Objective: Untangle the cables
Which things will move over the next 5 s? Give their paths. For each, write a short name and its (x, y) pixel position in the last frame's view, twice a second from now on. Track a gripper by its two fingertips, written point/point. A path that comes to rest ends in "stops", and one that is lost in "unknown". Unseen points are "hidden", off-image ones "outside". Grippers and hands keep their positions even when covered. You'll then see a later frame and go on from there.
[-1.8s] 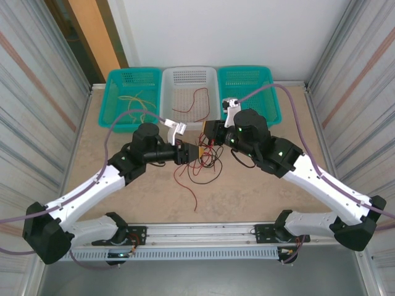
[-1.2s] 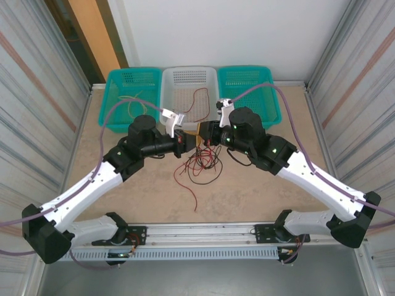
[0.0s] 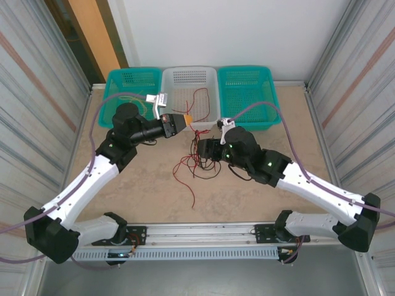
red cable: (194, 134) (195, 135) (195, 133) (195, 129) (194, 125) (193, 122) (193, 120) (191, 116) (192, 116) (192, 115) (193, 111)
robot's left gripper: (191, 120)/(192, 120) (193, 120)/(193, 120) (195, 122)/(195, 122) (195, 115)/(195, 115) (194, 106)/(194, 106) (192, 103)/(192, 103) (190, 100)/(190, 100) (185, 96)/(185, 96) (181, 108)/(185, 106) (177, 112)/(180, 111) (180, 108)/(180, 108)
robot's right gripper: (199, 143)/(210, 142) (203, 136)/(215, 134) (197, 128)/(210, 127) (213, 146)/(224, 147) (217, 145)/(227, 146) (210, 134)/(223, 133) (211, 127)/(223, 126) (216, 124)/(216, 124) (221, 121)/(221, 121) (220, 124)/(220, 124) (221, 125)/(222, 125)

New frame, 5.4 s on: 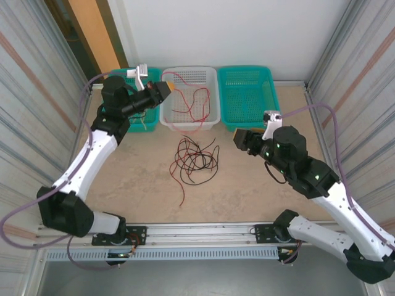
red cable: (185, 107) (187, 95) (188, 98) (189, 103) stops
short black cable: (195, 151) (195, 151) (195, 151) (195, 151) (195, 151) (195, 151) (195, 151) (196, 151) (196, 150) (197, 147) (200, 137)
robot's left gripper: (174, 87)/(174, 87) (173, 73)/(179, 65) (164, 102)/(172, 96) (152, 144)/(163, 140) (156, 153)/(164, 148) (159, 154)/(166, 150) (159, 155)/(167, 150) (160, 155)/(167, 150) (160, 154)/(167, 150) (177, 149)/(186, 147) (180, 137)/(189, 137)
robot's right gripper: (237, 130)/(250, 130) (243, 145)/(255, 146) (224, 149)/(235, 150) (192, 163)/(201, 162) (204, 154)/(212, 155) (209, 153)/(215, 154) (207, 156)/(211, 156) (207, 158)/(212, 158) (209, 159)/(209, 159) (206, 145)/(206, 145) (211, 134)/(211, 134)

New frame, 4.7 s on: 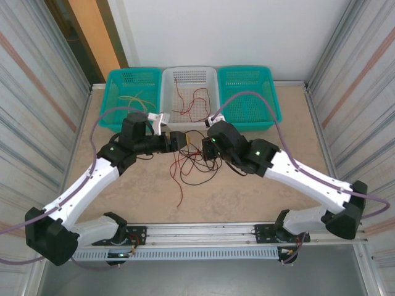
short black cable: (199, 142) (201, 133) (199, 127) (199, 123) (198, 119) (198, 117) (198, 116) (199, 115) (218, 111) (241, 107) (246, 99)
robot's left gripper: (181, 141)/(190, 140) (183, 139)/(191, 140) (188, 130)/(189, 130) (188, 119)/(188, 119) (187, 116)/(187, 117) (187, 116)/(187, 116) (187, 116)/(187, 117) (187, 116)/(187, 117) (178, 117)/(184, 118) (168, 129)/(179, 128) (165, 134)/(177, 129)
robot's right gripper: (206, 141)/(206, 141) (213, 133)/(213, 133) (213, 132)/(214, 131) (210, 130)/(224, 127) (211, 134)/(225, 131) (210, 139)/(224, 133) (206, 136)/(216, 131) (211, 129)/(212, 128) (226, 115)/(226, 115) (260, 71)/(267, 73) (229, 126)/(241, 128)

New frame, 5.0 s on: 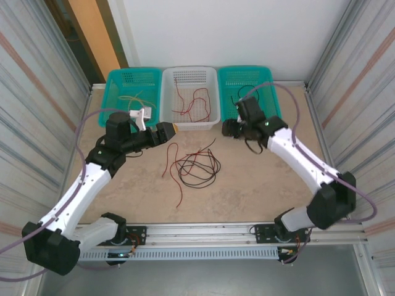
black cable: (197, 165) (197, 165) (197, 165) (198, 159) (199, 150) (198, 144) (194, 142) (199, 134) (207, 130) (210, 132) (199, 140)
robot's left gripper: (166, 134)/(177, 130) (169, 142)/(179, 137) (169, 144)/(178, 139) (169, 144)/(178, 139) (174, 141)/(181, 137) (187, 138)/(195, 138) (195, 142)/(204, 141) (194, 149)/(203, 149) (183, 157)/(193, 156) (175, 126)/(184, 128) (186, 120)/(191, 124)
robot's right gripper: (227, 129)/(239, 130) (211, 159)/(220, 160) (207, 152)/(210, 152) (207, 147)/(207, 147) (204, 129)/(204, 129) (205, 120)/(205, 120) (201, 119)/(201, 119) (203, 111)/(203, 111) (216, 109)/(216, 109) (222, 108)/(222, 108) (202, 118)/(202, 118)

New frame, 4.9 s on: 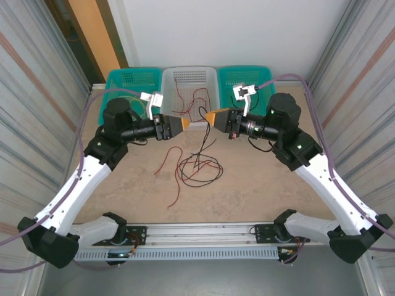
long red cable: (189, 174) (189, 174) (189, 174) (189, 174) (189, 174) (190, 176) (191, 181) (192, 183) (201, 183) (204, 183) (204, 183)
black cable: (202, 137) (188, 147) (184, 144) (180, 141) (174, 136) (169, 130) (169, 129) (168, 128) (163, 120) (168, 128) (169, 129)
black cable: (201, 168) (201, 168) (201, 169) (200, 170) (198, 173) (194, 176) stops
robot's left gripper: (183, 121)/(189, 123) (189, 122)/(191, 125) (188, 121)/(189, 121) (179, 115)/(179, 116) (167, 107)/(168, 107) (158, 101)/(159, 101) (161, 100)/(161, 100) (158, 97)/(159, 98) (151, 88)/(151, 88) (158, 100)/(158, 99) (159, 101)/(159, 101)
robot's right gripper: (208, 115)/(208, 115) (193, 122)/(193, 122) (191, 125)/(192, 123) (198, 139)/(202, 140) (191, 167)/(192, 168) (192, 158)/(200, 159) (181, 164)/(194, 160) (180, 173)/(181, 173) (192, 174)/(193, 174) (186, 136)/(203, 131) (175, 135)/(183, 131)

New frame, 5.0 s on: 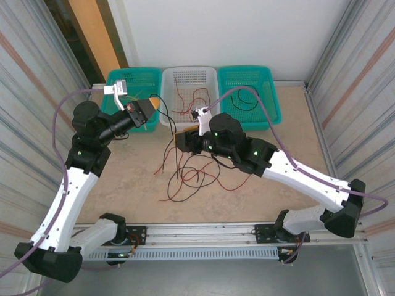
black cable: (169, 129) (170, 130) (179, 129) (188, 128) (190, 132) (190, 134) (186, 133) (183, 132) (181, 131) (179, 131) (178, 131)
robot's left gripper: (159, 101)/(159, 101) (159, 102)/(159, 102) (156, 107)/(163, 104) (163, 121)/(165, 120) (181, 127)/(184, 128) (181, 125)/(181, 125) (181, 123)/(181, 124) (180, 123)/(181, 123) (180, 122)/(180, 122) (180, 122)/(180, 123) (176, 120)/(176, 120)
robot's right gripper: (175, 135)/(184, 131) (176, 132)/(176, 132) (179, 130)/(179, 130) (202, 128)/(202, 128) (205, 129)/(205, 129) (203, 133)/(203, 133) (200, 134)/(208, 132) (193, 136)/(204, 134) (195, 130)/(204, 128) (195, 130)/(200, 129) (198, 128)/(198, 128)

